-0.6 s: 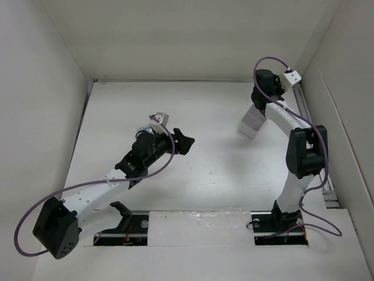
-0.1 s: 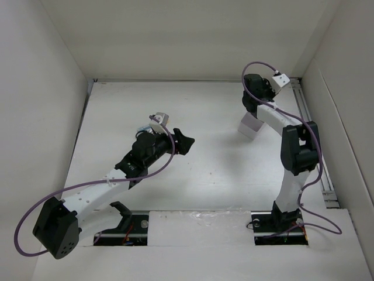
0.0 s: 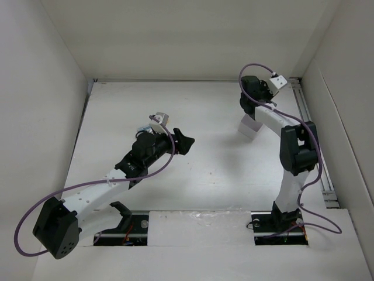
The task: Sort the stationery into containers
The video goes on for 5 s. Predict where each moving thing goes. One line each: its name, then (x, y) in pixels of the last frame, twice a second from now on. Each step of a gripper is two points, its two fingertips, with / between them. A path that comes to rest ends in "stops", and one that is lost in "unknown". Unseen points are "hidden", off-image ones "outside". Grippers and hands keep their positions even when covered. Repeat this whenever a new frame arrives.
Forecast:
left gripper: (195, 139)/(176, 128) (191, 140)/(174, 129) (187, 141)/(171, 130) (184, 141)/(169, 131) (180, 142)/(167, 132) (177, 143)/(165, 133) (173, 143)/(162, 133) (169, 144)/(160, 134) (166, 145)/(158, 135) (164, 146)/(157, 136) (159, 146)/(153, 138)
right gripper: (259, 108)/(253, 106) (254, 111)/(249, 109) (249, 113)/(245, 112) (244, 115)/(241, 114) (239, 117)/(237, 117) (234, 120)/(233, 120) (229, 122)/(229, 123) (224, 124)/(225, 125) (219, 126)/(221, 128) (216, 128)/(218, 130) (215, 128)/(217, 131)

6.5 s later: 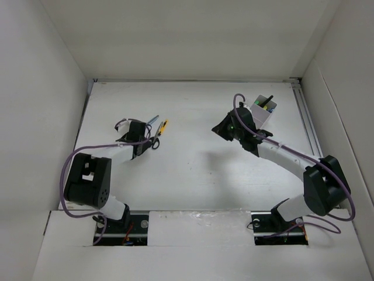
black-handled scissors: (156, 138) (152, 134) (153, 134) (157, 134) (165, 138) (174, 148) (183, 154) (184, 156) (184, 160) (183, 162) (182, 164)
light blue pen: (151, 122) (144, 123) (141, 125) (139, 125) (139, 125) (139, 125) hidden hidden hidden (139, 125) (139, 125)
left gripper: (150, 144)/(147, 140) (151, 142)/(148, 140) (151, 143)/(149, 140) (152, 142)/(150, 140) (156, 146)/(155, 144) (162, 155)/(160, 153) (167, 162)/(166, 160) (169, 164)/(168, 162) (171, 167)/(170, 164) (169, 169)/(169, 166) (168, 171)/(167, 168)
right gripper: (212, 129)/(213, 131) (211, 129)/(213, 132) (203, 133)/(209, 136) (187, 141)/(201, 146) (174, 157)/(188, 165) (172, 160)/(174, 176) (184, 148)/(164, 170) (182, 154)/(163, 167) (181, 169)/(167, 167) (180, 165)/(164, 168) (178, 165)/(161, 166)

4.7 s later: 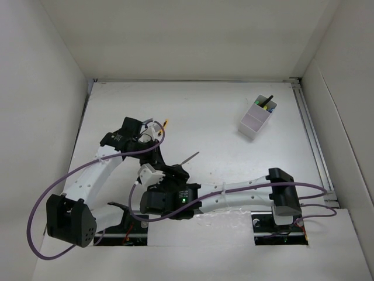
left gripper: (168, 169)/(168, 167) (167, 172)/(167, 169) (167, 169)/(168, 163) (173, 149)/(162, 134) (177, 138)/(157, 120) (176, 137)/(157, 123) (174, 136)/(156, 123) (170, 136)/(155, 122) (167, 133)/(158, 122) (168, 130)/(161, 124) (169, 132)/(164, 128)
right gripper: (179, 165)/(162, 166) (175, 167)/(160, 166) (170, 168)/(165, 167) (184, 149)/(181, 147) (223, 125)/(221, 123) (258, 110)/(255, 108) (260, 110)/(257, 109) (262, 114)/(258, 112) (255, 118)/(256, 121) (241, 115)/(246, 128) (236, 114)/(241, 129)

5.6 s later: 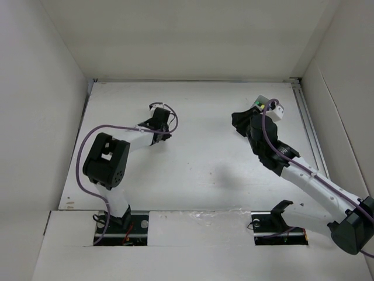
yellow utility knife: hidden (182, 129) (196, 135) (204, 132) (231, 115) hidden hidden hidden hidden hidden hidden
left gripper: (171, 136)/(168, 133) (183, 136)/(181, 134) (196, 142)/(193, 139) (198, 141)/(193, 136) (198, 140)/(185, 124) (195, 139)/(182, 123) (189, 137)/(177, 121) (175, 132)/(165, 119) (154, 122)/(146, 115) (141, 133)/(144, 118) (134, 136)/(140, 118)
right gripper: (232, 115)/(240, 131) (216, 118)/(228, 130) (198, 129)/(211, 137) (204, 126)/(207, 129) (237, 112)/(239, 115) (249, 118)/(250, 121) (243, 120)/(247, 125) (241, 118)/(246, 128) (242, 116)/(248, 125) (232, 119)/(239, 130) (225, 122)/(234, 132)

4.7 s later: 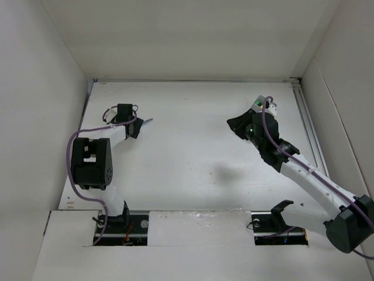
light blue pen: (139, 125) (139, 124) (139, 119) (140, 118) (143, 117) (148, 122) (162, 132) (178, 136) (187, 137) (190, 140) (191, 137)
left gripper: (136, 138)/(143, 120) (132, 133)/(139, 115) (128, 123)/(138, 107) (130, 120)/(141, 107) (138, 119)/(151, 110) (145, 123)/(150, 121) (161, 135)/(164, 132) (180, 139)/(179, 136) (189, 140)/(188, 137) (192, 141)/(190, 138) (194, 141)/(181, 127)
right gripper: (227, 121)/(236, 132) (224, 122)/(234, 132) (223, 123)/(232, 132) (223, 122)/(232, 132) (223, 122)/(232, 132) (223, 121)/(234, 133) (220, 121)/(234, 135) (210, 124)/(223, 135) (194, 126)/(204, 134) (188, 124)/(196, 129) (191, 124)/(194, 127)

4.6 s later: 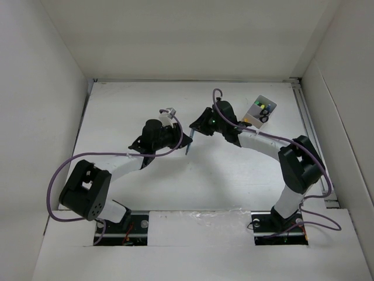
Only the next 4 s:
light blue pen: (190, 140) (191, 136) (238, 111) hidden hidden hidden hidden hidden hidden
left gripper: (192, 141)/(191, 138) (195, 141)/(178, 124) (196, 138)/(175, 123) (195, 138)/(175, 123) (195, 138)/(175, 124) (195, 138)/(175, 124) (192, 136)/(172, 122) (186, 133)/(166, 120) (182, 132)/(164, 120)
right gripper: (189, 125)/(194, 129) (192, 124)/(195, 126) (246, 104)/(247, 107) (243, 112)/(246, 115) (241, 119)/(244, 122) (241, 121)/(244, 125) (241, 108)/(245, 121) (232, 94)/(239, 114) (211, 119)/(227, 131)

